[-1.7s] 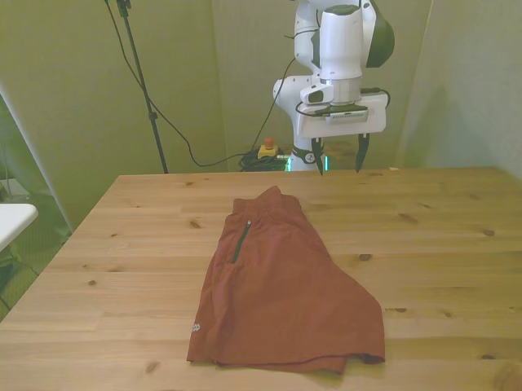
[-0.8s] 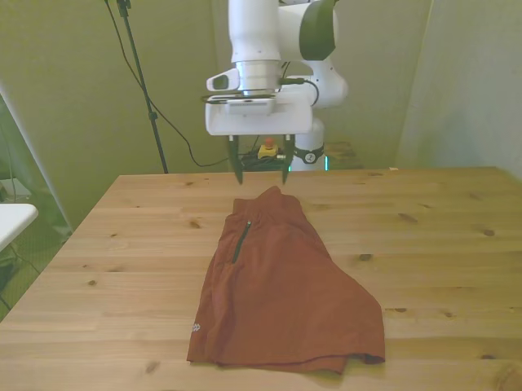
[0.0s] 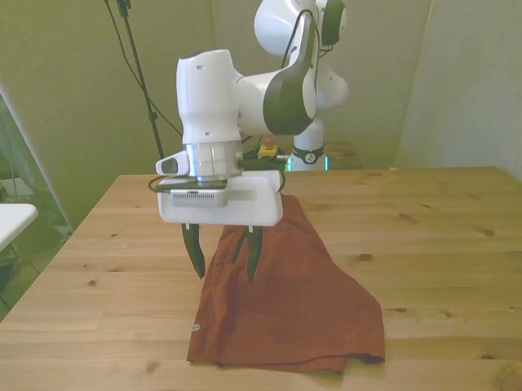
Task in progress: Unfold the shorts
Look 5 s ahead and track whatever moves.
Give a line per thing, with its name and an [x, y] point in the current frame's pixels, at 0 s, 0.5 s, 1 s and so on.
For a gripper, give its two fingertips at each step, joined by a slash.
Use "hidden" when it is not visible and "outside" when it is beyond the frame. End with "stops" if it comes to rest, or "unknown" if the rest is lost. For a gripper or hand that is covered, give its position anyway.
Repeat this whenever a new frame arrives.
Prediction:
rust-orange shorts: [282, 290] [282, 290] [282, 290] [282, 290] [282, 290] [285, 291] [289, 291] [294, 294] stops
gripper: [205, 265]/[249, 269] [204, 310]/[247, 317] [210, 323]/[252, 331] [218, 325]/[244, 330] [226, 324]/[235, 326] [231, 314]/[231, 314] [342, 264]/[342, 264] [417, 247]/[417, 247] [482, 271]/[482, 271] [482, 271]/[484, 270] [382, 204]/[403, 201]

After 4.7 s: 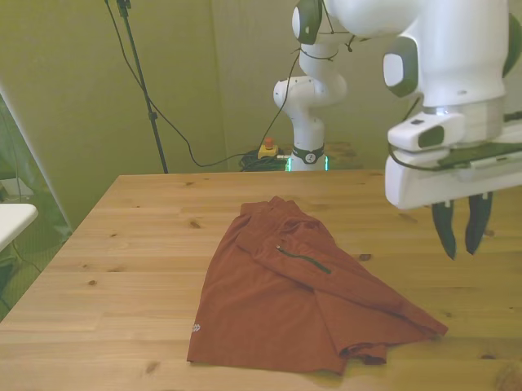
rust-orange shorts: [297, 295] [297, 295] [297, 295] [297, 295] [297, 295] [297, 295] [296, 294] [295, 293] [299, 288] [321, 274] [344, 261]
gripper: [453, 247]/[462, 246] [339, 192]/[364, 190] [253, 191]/[293, 191] [224, 230]/[261, 226] [227, 241]/[264, 236] [236, 246]/[271, 240] [244, 247]/[265, 244] [257, 242]/[259, 242] [299, 217]/[299, 217] [372, 184]/[372, 184] [399, 194]/[399, 194]

